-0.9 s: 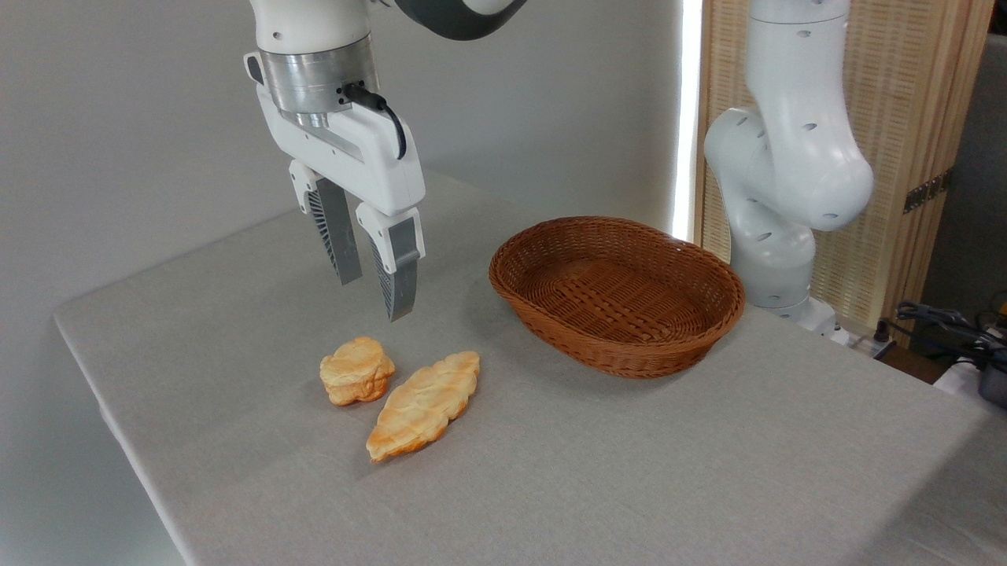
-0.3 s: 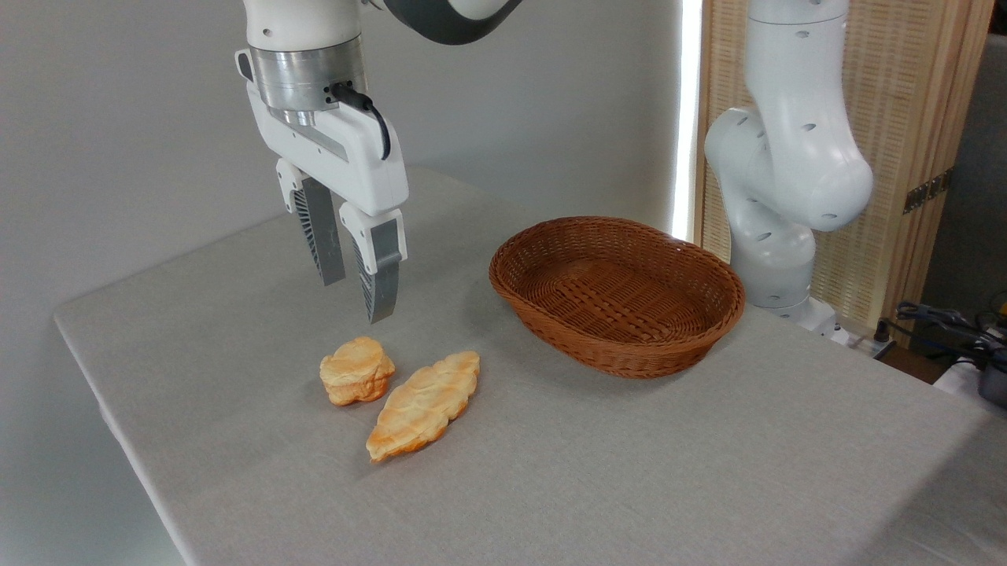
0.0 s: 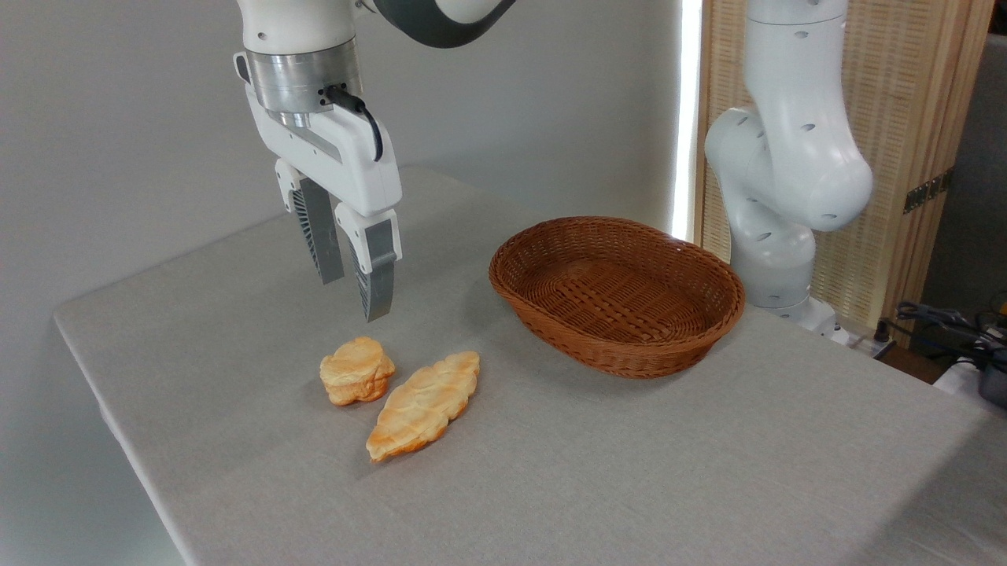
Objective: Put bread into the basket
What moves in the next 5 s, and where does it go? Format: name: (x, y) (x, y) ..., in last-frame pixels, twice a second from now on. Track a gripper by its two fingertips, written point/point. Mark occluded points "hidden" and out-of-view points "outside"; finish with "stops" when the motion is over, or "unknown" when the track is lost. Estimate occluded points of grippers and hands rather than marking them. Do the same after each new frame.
small round bread: (357, 371) (357, 371) (357, 371) (354, 373) (355, 372) (364, 351) (377, 318) (391, 285) (459, 242) (519, 237) (550, 255)
robot gripper: (332, 281)/(376, 319) (334, 286)/(368, 324) (345, 329)/(375, 368) (343, 354)/(370, 388) (344, 355)/(366, 383) (352, 335)/(373, 360) (365, 301)/(387, 325) (378, 266)/(400, 290) (445, 222)/(470, 243) (503, 219)/(530, 239) (523, 232)/(554, 253)

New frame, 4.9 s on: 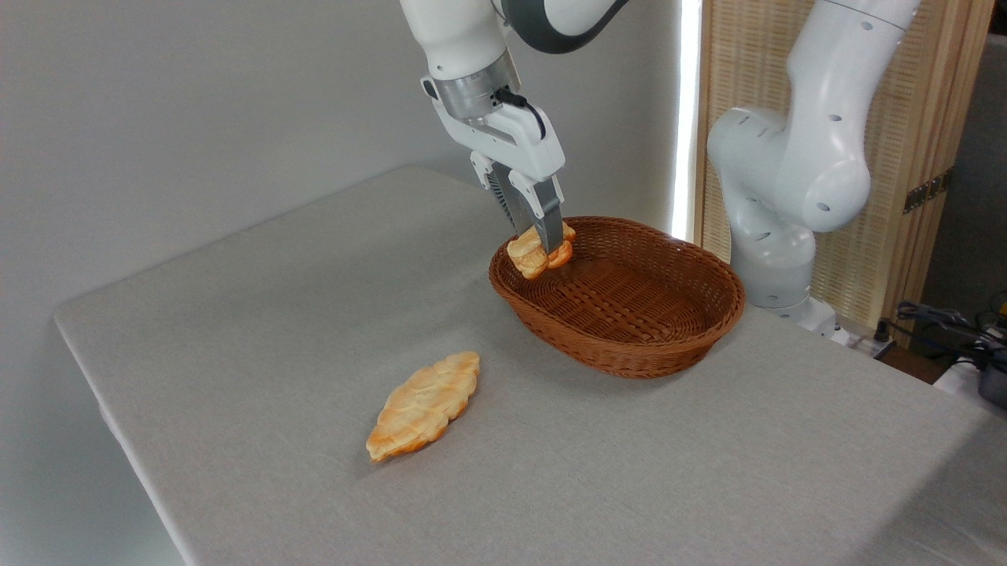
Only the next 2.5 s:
small round bread: (541, 250) (585, 277) stops
robot gripper: (522, 230)/(552, 250) (526, 241)/(562, 263) (412, 241)/(455, 269) (336, 275)/(385, 309) (298, 296)/(350, 334) (315, 297)/(363, 335)

